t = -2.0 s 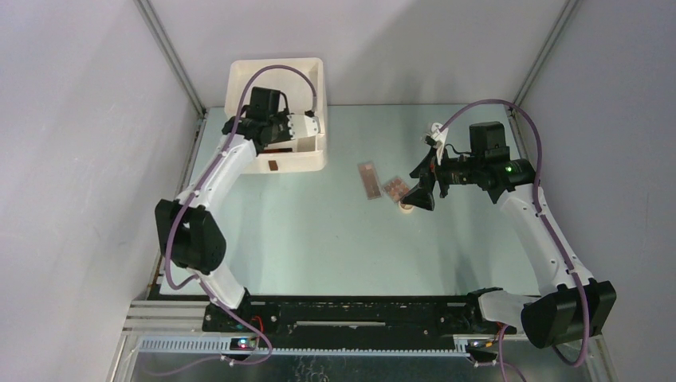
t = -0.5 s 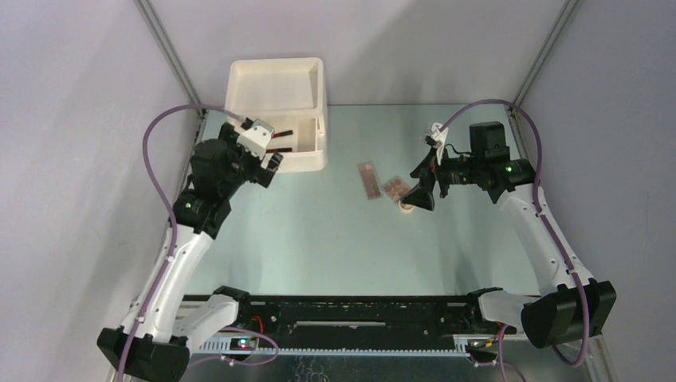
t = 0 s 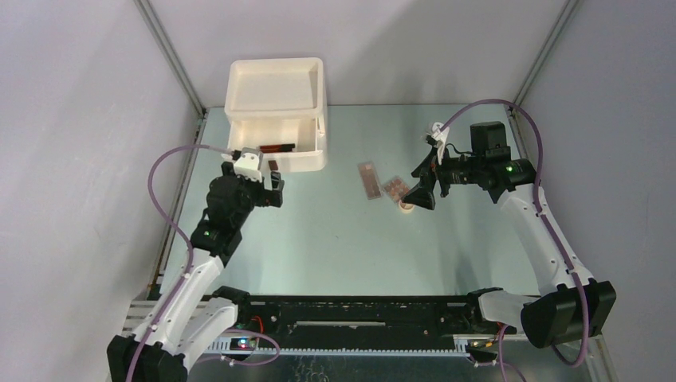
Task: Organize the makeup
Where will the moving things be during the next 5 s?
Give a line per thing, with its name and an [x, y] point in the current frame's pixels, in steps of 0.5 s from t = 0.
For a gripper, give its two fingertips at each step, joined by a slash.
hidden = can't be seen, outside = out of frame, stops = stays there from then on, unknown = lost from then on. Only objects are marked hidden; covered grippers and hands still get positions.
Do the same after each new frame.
white organizer drawer: [276, 140] [276, 140] [276, 140] [276, 139] [276, 137] [276, 135] [276, 135] [276, 134] [276, 129] stops
robot's left gripper: [251, 174]/[282, 180] [259, 168]/[285, 171] [266, 168]/[280, 169] [271, 166]/[276, 166] [271, 144]/[271, 144] [262, 147]/[277, 149] [269, 162]/[289, 165] [274, 160]/[284, 160] [274, 141]/[287, 142] [269, 128]/[293, 132] [265, 124]/[295, 130]

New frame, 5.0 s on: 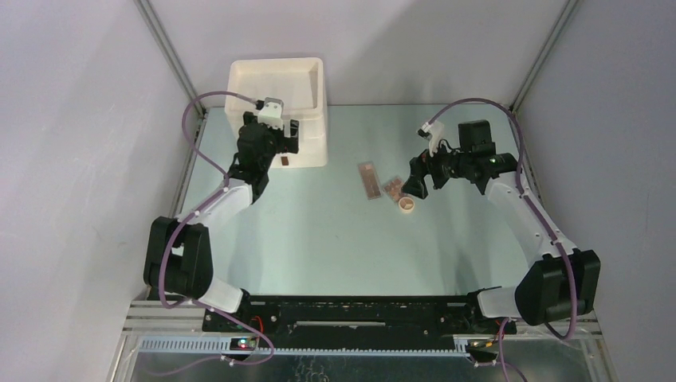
small round makeup jar: [406, 206] [406, 206] [405, 206] [402, 210] [370, 217] hidden [344, 227] [344, 227] hidden hidden hidden
robot's left gripper: [266, 124]/[295, 130] [259, 133]/[290, 145] [268, 154]/[296, 169] [267, 153]/[296, 168] [266, 156]/[294, 174] [275, 168]/[300, 190] [285, 181]/[305, 205] [309, 195]/[326, 219] [315, 203]/[334, 223] [327, 206]/[344, 227] [337, 215]/[352, 236]
robot's right gripper: [403, 188]/[420, 171] [397, 200]/[416, 184] [401, 214]/[419, 199] [397, 213]/[405, 204] [351, 219]/[356, 206] [342, 236]/[349, 218] [354, 222]/[364, 200] [394, 202]/[409, 181] [408, 202]/[426, 183] stops

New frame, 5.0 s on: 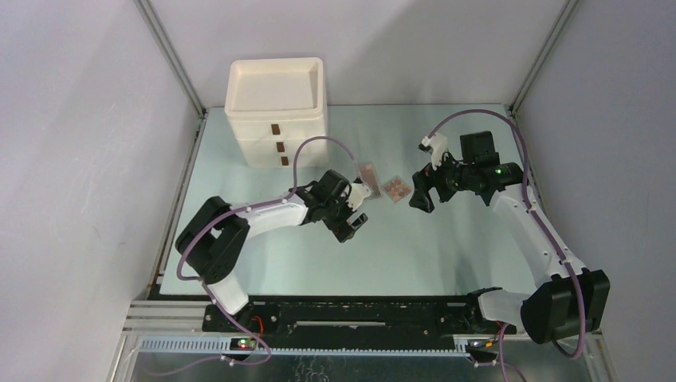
robot's left gripper: [337, 215]/[352, 236] [340, 223]/[351, 238] [336, 211]/[344, 222] [305, 124]/[319, 134] [290, 82]/[304, 88] [297, 86]/[311, 91] [294, 84]/[317, 91] [264, 78]/[295, 89] [256, 119]/[287, 133] [260, 124]/[290, 139] [266, 132]/[295, 148]
robot's right gripper: [411, 202]/[429, 184] [411, 202]/[429, 184] [411, 202]/[429, 184] [411, 202]/[429, 184] [411, 202]/[429, 184] [411, 202]/[429, 184] [411, 203]/[429, 185] [406, 203]/[427, 187] [395, 201]/[414, 185] [390, 201]/[409, 185] [397, 197]/[411, 186]

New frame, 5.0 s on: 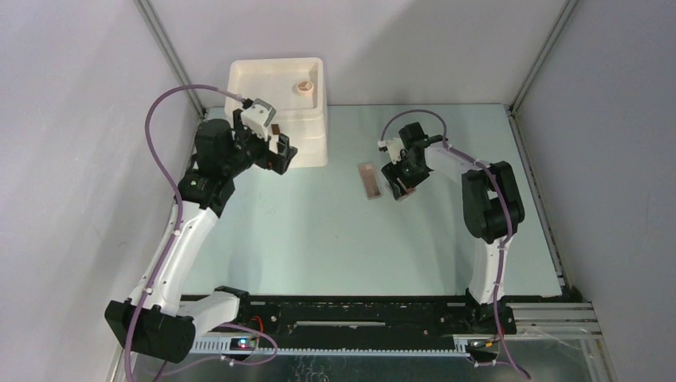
square eyeshadow palette: [402, 189] [400, 164] [376, 172] [378, 176] [379, 178] [379, 178] [357, 152] [304, 100] [280, 79] stops
robot's left gripper: [268, 133]/[296, 149] [302, 144]/[323, 162] [355, 165]/[369, 173] [377, 173]/[387, 178] [383, 176]/[386, 177] [383, 176]/[385, 177] [360, 153]/[360, 153] [290, 92]/[290, 92] [271, 68]/[271, 68] [274, 73]/[274, 73] [276, 79]/[279, 76]
robot's right gripper: [398, 196]/[413, 185] [399, 173]/[415, 159] [382, 188]/[394, 166] [383, 194]/[394, 172] [385, 197]/[396, 175] [386, 196]/[398, 174] [390, 197]/[407, 168] [401, 198]/[419, 172] [402, 201]/[420, 176] [402, 199]/[421, 175] [392, 196]/[412, 174]

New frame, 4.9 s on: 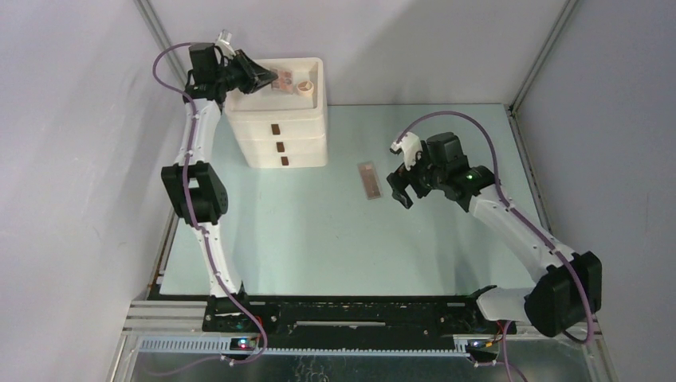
long brown eyeshadow palette: [370, 180] [370, 180] [370, 180] [370, 180] [371, 179] [370, 175] [369, 176] [367, 184] [366, 188] [366, 184] [318, 131]
robot's left gripper: [276, 78]/[278, 76] [268, 85]/[280, 73] [246, 79]/[267, 69] [233, 91]/[259, 87] [249, 127]/[273, 130] [291, 145]/[311, 158] [328, 159]/[342, 170] [349, 167]/[359, 175] [359, 178]/[363, 181] [362, 177]/[362, 177] [314, 133]/[315, 133]
robot's right gripper: [394, 195]/[413, 173] [378, 190]/[399, 174] [365, 189]/[386, 176] [363, 195]/[383, 183] [374, 188]/[386, 181] [388, 169]/[400, 159] [379, 193]/[387, 178] [379, 203]/[385, 187] [381, 206]/[386, 189] [382, 208]/[392, 181] [398, 199]/[415, 170]

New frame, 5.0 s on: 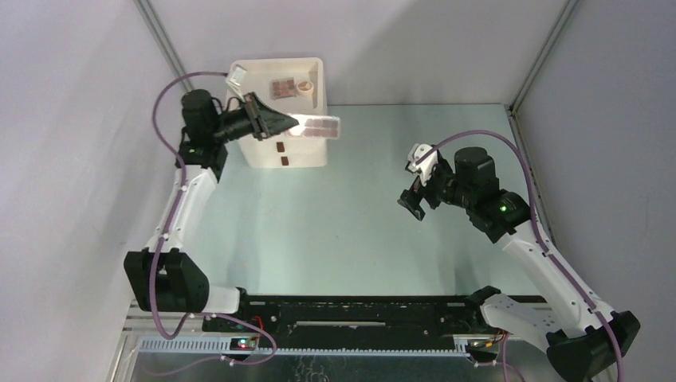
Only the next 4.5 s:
long brown eyeshadow palette: [314, 127] [261, 88] [243, 85] [242, 91] [248, 92] [255, 90] stops
robot's left gripper: [297, 121]/[298, 121] [246, 89]/[246, 88] [225, 83]/[225, 82] [230, 93]/[231, 91] [238, 99]/[242, 86] [251, 98]/[256, 82] [246, 100]/[256, 80] [240, 105]/[255, 85] [237, 107]/[253, 87] [228, 119]/[251, 104]

